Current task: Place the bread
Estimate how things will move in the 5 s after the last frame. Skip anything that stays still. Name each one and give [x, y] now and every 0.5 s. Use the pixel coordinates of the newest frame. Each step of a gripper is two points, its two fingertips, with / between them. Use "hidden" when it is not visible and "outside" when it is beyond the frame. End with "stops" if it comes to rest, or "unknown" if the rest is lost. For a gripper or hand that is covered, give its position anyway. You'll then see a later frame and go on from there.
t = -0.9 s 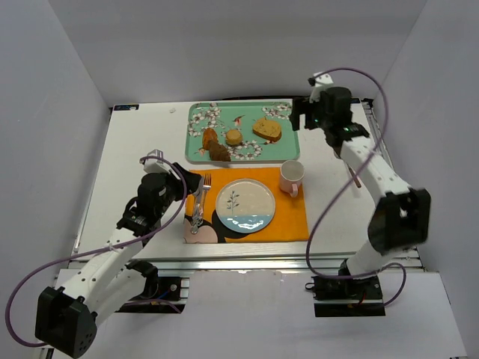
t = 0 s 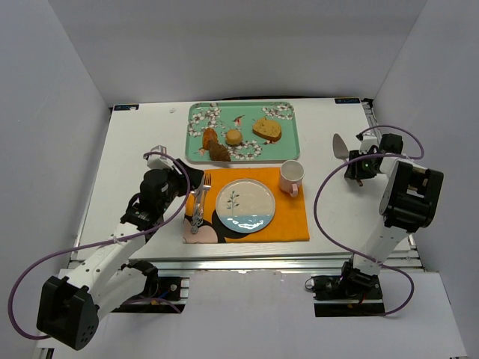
metal cake server with wooden handle: [345, 156] [345, 155] [345, 149] [292, 107] [272, 128] [270, 134] [266, 137] [258, 143] [248, 150] stops
small round bun: [234, 137] [234, 137] [234, 137] [234, 137] [234, 137] [234, 137] [233, 137] [233, 138] [226, 140] [223, 141] [226, 137]
slice of seeded bread: [267, 129] [267, 129] [267, 129] [267, 129] [267, 131] [267, 131] [266, 132] hidden [249, 143] stops
robot's right gripper: [346, 176]/[355, 175] [346, 180]/[354, 180] [352, 178]/[355, 177] [310, 123]/[312, 121] [292, 144]/[294, 142] [287, 149]/[289, 147] [281, 152]/[283, 150] [273, 158]/[275, 155] [266, 164]/[267, 162] stops

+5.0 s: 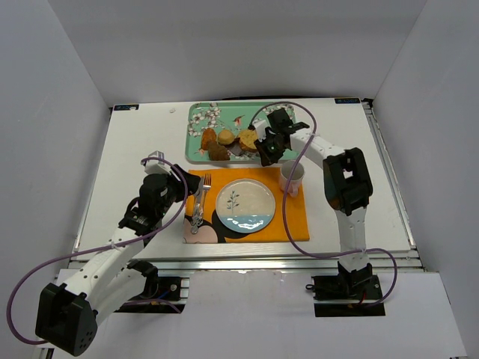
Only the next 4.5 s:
metal cake server with wooden handle: [245, 150] [241, 146] [241, 145] [250, 158] [265, 191] [272, 200] [272, 184] [330, 131] [337, 162] [338, 165]
small round bun: [226, 137] [223, 132] [222, 129] [230, 142] [244, 181] [247, 205] [245, 212] stops
robot's right gripper: [262, 165]/[264, 163] [260, 161]/[262, 159] [259, 157]/[261, 156] [274, 180]/[276, 178] [297, 205]/[298, 202] [306, 207]/[306, 203] [301, 180]/[303, 177] [342, 168]/[345, 168] [345, 188]/[348, 187] [343, 174]/[365, 169]

